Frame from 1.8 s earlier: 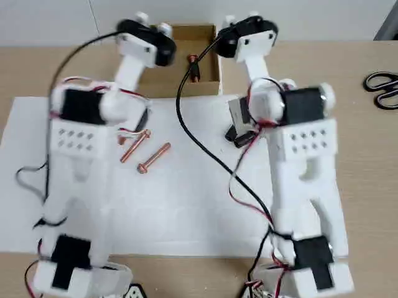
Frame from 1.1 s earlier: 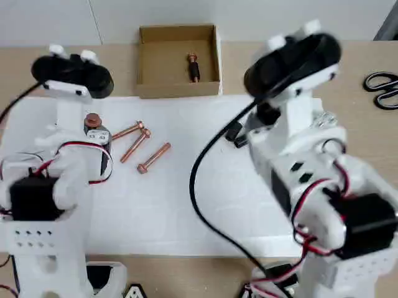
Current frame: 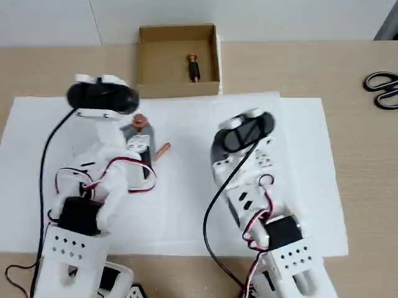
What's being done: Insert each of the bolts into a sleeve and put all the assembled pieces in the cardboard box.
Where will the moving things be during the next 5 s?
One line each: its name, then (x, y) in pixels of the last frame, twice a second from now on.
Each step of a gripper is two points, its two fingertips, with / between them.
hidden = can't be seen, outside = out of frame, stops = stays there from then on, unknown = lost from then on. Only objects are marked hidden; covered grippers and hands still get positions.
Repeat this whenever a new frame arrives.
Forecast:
copper bolt: (145, 136) (158, 131) (171, 127) (182, 134) (182, 136) (185, 140) (187, 148) (188, 153) (187, 155) hidden hidden
left gripper: (134, 125)/(147, 125) (147, 120)/(160, 119) (159, 114)/(173, 114) (170, 123)/(183, 122) (171, 124)/(184, 124) (174, 129)/(188, 129) (177, 138)/(190, 138) (179, 143)/(191, 146) (179, 146)/(190, 149) (173, 151)/(192, 163) (156, 147)/(181, 171)
right gripper: (218, 140)/(233, 133) (203, 149)/(218, 142) (188, 158)/(202, 151) (187, 158)/(201, 151) (187, 158)/(202, 151) (188, 158)/(203, 151) (187, 159)/(201, 151) (185, 161)/(200, 153) (183, 162)/(198, 155) stops

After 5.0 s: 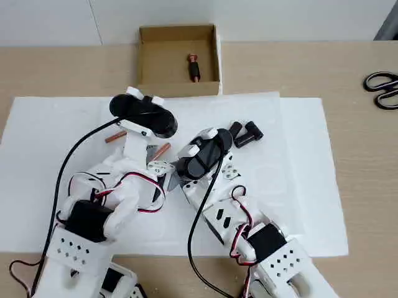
copper bolt: hidden hidden (232, 81) (213, 62) hidden hidden hidden (210, 69) stops
black sleeve: hidden hidden (231, 82) (213, 63) hidden hidden hidden (210, 74) stops
left gripper: (156, 147)/(181, 171) (147, 151)/(180, 172) (104, 150)/(139, 160) (76, 151)/(112, 157) (70, 154)/(106, 160) (71, 157)/(107, 164) (71, 160)/(108, 169) (72, 161)/(108, 169) (72, 165)/(109, 174) stops
right gripper: (181, 163)/(195, 156) (211, 146)/(226, 139) (221, 103)/(235, 97) (207, 66)/(220, 62) (195, 54)/(208, 49) (195, 54)/(210, 49) (195, 55)/(212, 49) (208, 34)/(228, 29) (228, 91)/(260, 81) (241, 152)/(280, 137) (264, 129)/(290, 126)

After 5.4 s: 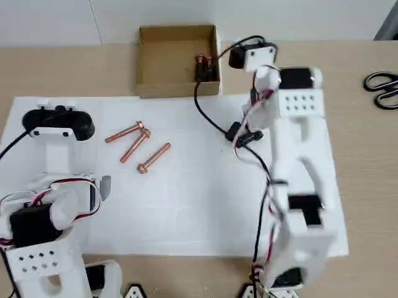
right gripper: (249, 117)/(269, 115) (245, 126)/(263, 125) (245, 130)/(262, 129) (250, 132)/(266, 130) (262, 128)/(277, 127) (263, 121)/(280, 120) (248, 148)/(268, 144) (238, 158)/(259, 152) (238, 156)/(258, 150) (238, 155)/(257, 149) (238, 158)/(255, 151)

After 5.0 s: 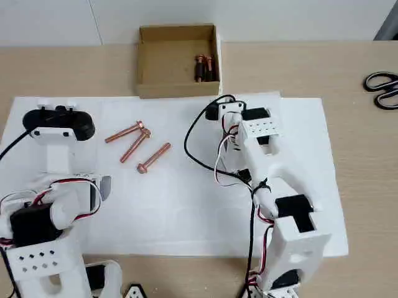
left gripper: (72, 166)/(109, 176) (72, 166)/(109, 176) (80, 166)/(115, 175) (98, 153)/(122, 162) (114, 135)/(131, 144) (125, 136)/(142, 146) (130, 137)/(143, 145) (134, 138)/(141, 143) (134, 123)/(141, 127) (122, 113)/(130, 117) (91, 118)/(102, 120)
right gripper: (238, 158)/(255, 151) (241, 156)/(251, 153) (238, 144)/(250, 140) (237, 139)/(249, 135) (237, 139)/(249, 135) (237, 139)/(249, 135) (237, 139)/(249, 135) (237, 139)/(249, 135) (237, 139)/(249, 135) (239, 138)/(252, 133) (247, 138)/(263, 133)

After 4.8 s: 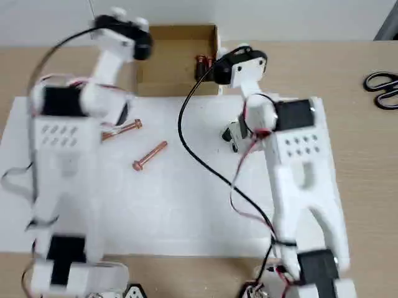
copper bolt: hidden (80, 135) (103, 140) (138, 139) (167, 141) (178, 145) (183, 148) (184, 150) (185, 152) (187, 158) (188, 165)
black sleeve: hidden (265, 136) hidden hidden (210, 171) (200, 175) (197, 177) (196, 178) stops
left gripper: (105, 112)/(114, 115) (70, 125)/(83, 126) (93, 129)/(106, 130) (127, 127)/(141, 127) (154, 128)/(168, 127) (164, 131)/(179, 130) (170, 135)/(184, 133) (172, 136)/(186, 135) (173, 138)/(187, 137) (176, 145)/(190, 145) (177, 154)/(191, 154)
right gripper: (241, 135)/(255, 131) (254, 142)/(275, 136) (239, 147)/(258, 140) (219, 161)/(236, 154) (201, 172)/(218, 165) (191, 178)/(207, 170) (188, 179)/(204, 171) (187, 181)/(204, 173) stops

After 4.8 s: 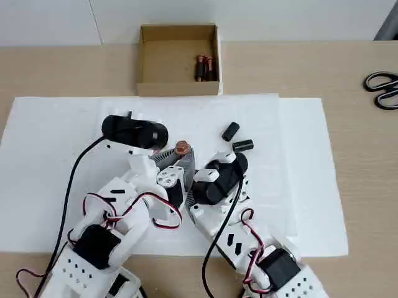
copper bolt: (188, 163) (189, 169) (191, 174) (193, 179) (194, 183) hidden (189, 50) (188, 50) hidden (189, 70) (189, 70)
black sleeve: (195, 179) (195, 180) (195, 180) (195, 181) (195, 182) hidden (190, 51) (188, 50) hidden hidden (190, 74)
left gripper: (176, 151)/(190, 151) (178, 158)/(192, 158) (180, 164)/(194, 166) (177, 168)/(195, 175) (134, 168)/(165, 175) (68, 170)/(111, 167) (63, 179)/(108, 175) (69, 180)/(112, 178) stops
right gripper: (187, 184)/(203, 175) (187, 184)/(202, 176) (187, 185)/(202, 176) (187, 185)/(202, 176) (197, 177)/(212, 169) (210, 143)/(224, 136) (182, 55)/(197, 48) (182, 53)/(195, 48) (183, 69)/(195, 65) (182, 68)/(198, 63) (191, 55)/(209, 49)

